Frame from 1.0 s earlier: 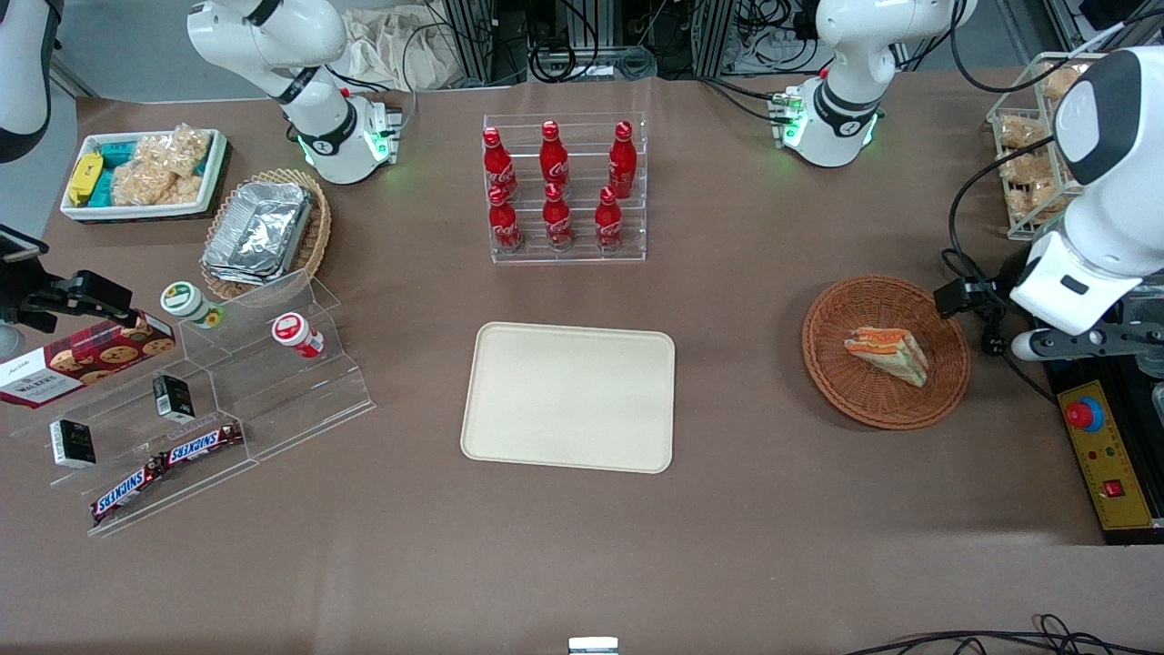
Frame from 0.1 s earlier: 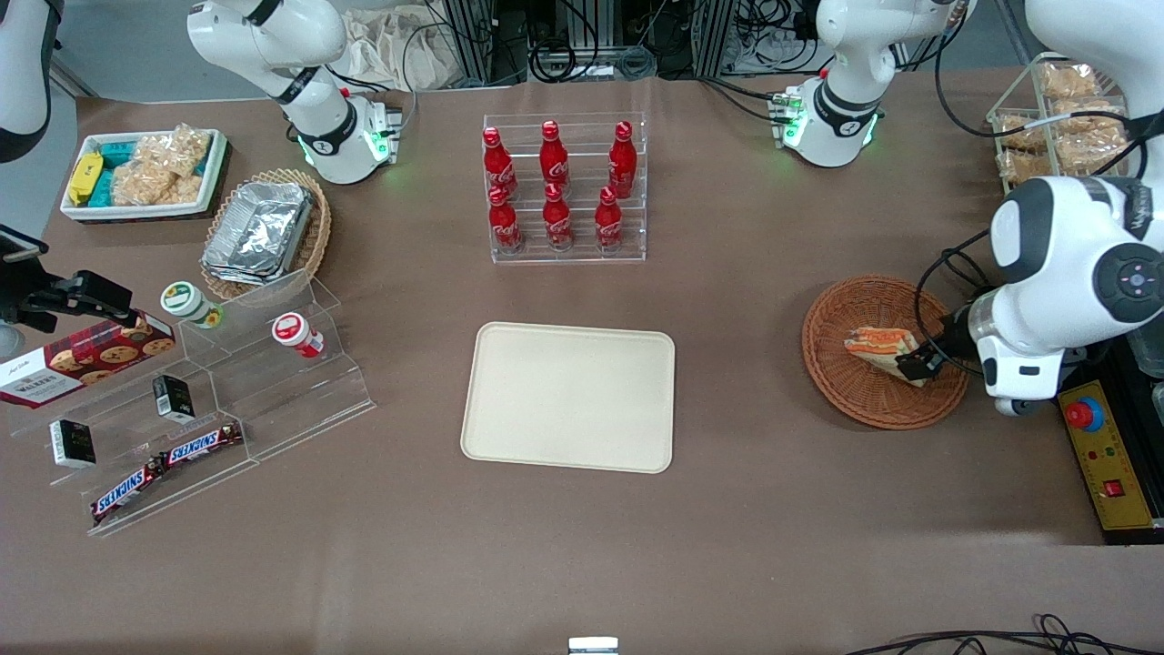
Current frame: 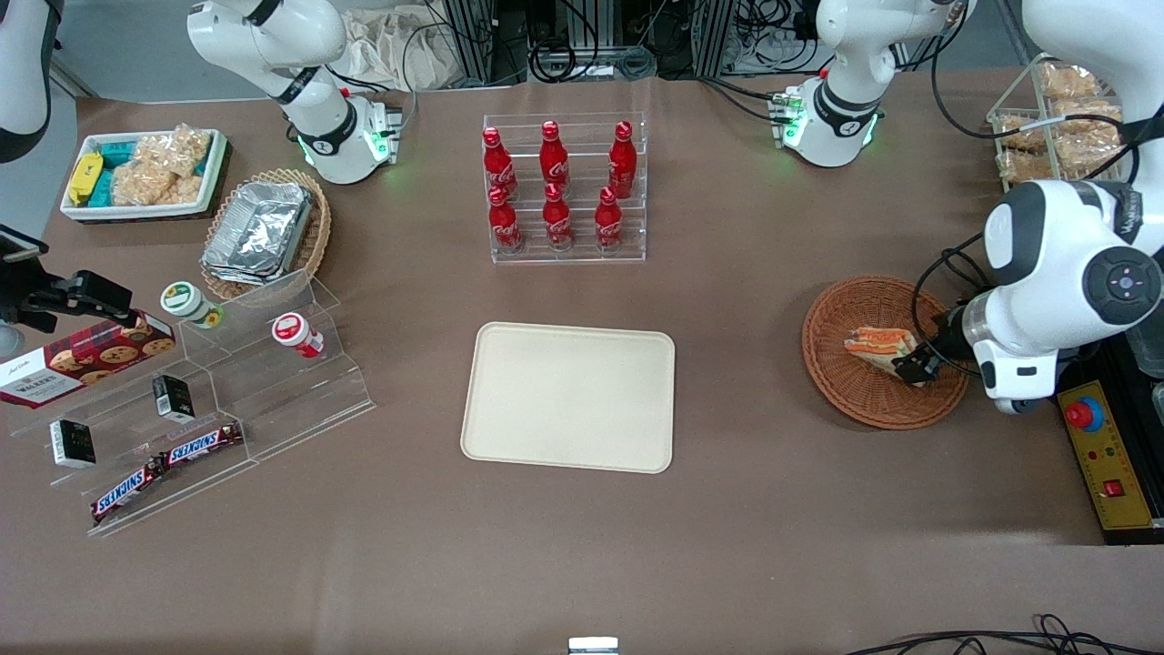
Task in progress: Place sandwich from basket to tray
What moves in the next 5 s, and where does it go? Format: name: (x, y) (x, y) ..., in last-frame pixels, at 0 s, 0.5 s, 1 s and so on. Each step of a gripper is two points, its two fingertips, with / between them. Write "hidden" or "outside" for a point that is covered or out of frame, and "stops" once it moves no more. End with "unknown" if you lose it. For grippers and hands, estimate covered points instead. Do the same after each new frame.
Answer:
wrapped triangular sandwich: (889, 353) (889, 353) (889, 352) (890, 349) (889, 360) (848, 387) (795, 407) (713, 412) (642, 417) hidden hidden
right gripper: (911, 344)/(906, 373) (905, 344)/(901, 378) (901, 337)/(895, 375) (903, 340)/(898, 366) (902, 350)/(899, 374) (847, 369)/(867, 394) (784, 388)/(819, 410) (702, 408)/(733, 420) (631, 426)/(659, 427) (633, 424)/(665, 427) (635, 422)/(671, 426)

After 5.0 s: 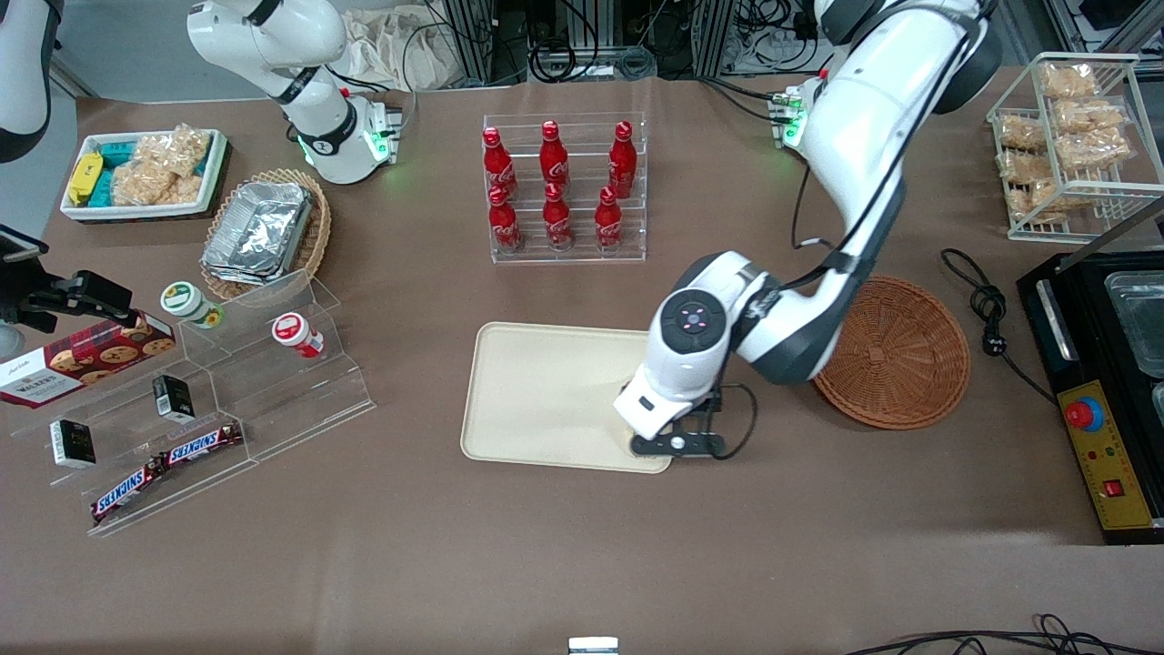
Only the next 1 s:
right gripper: (635, 422)/(671, 426) (761, 375)/(799, 382) (888, 329)/(928, 339)

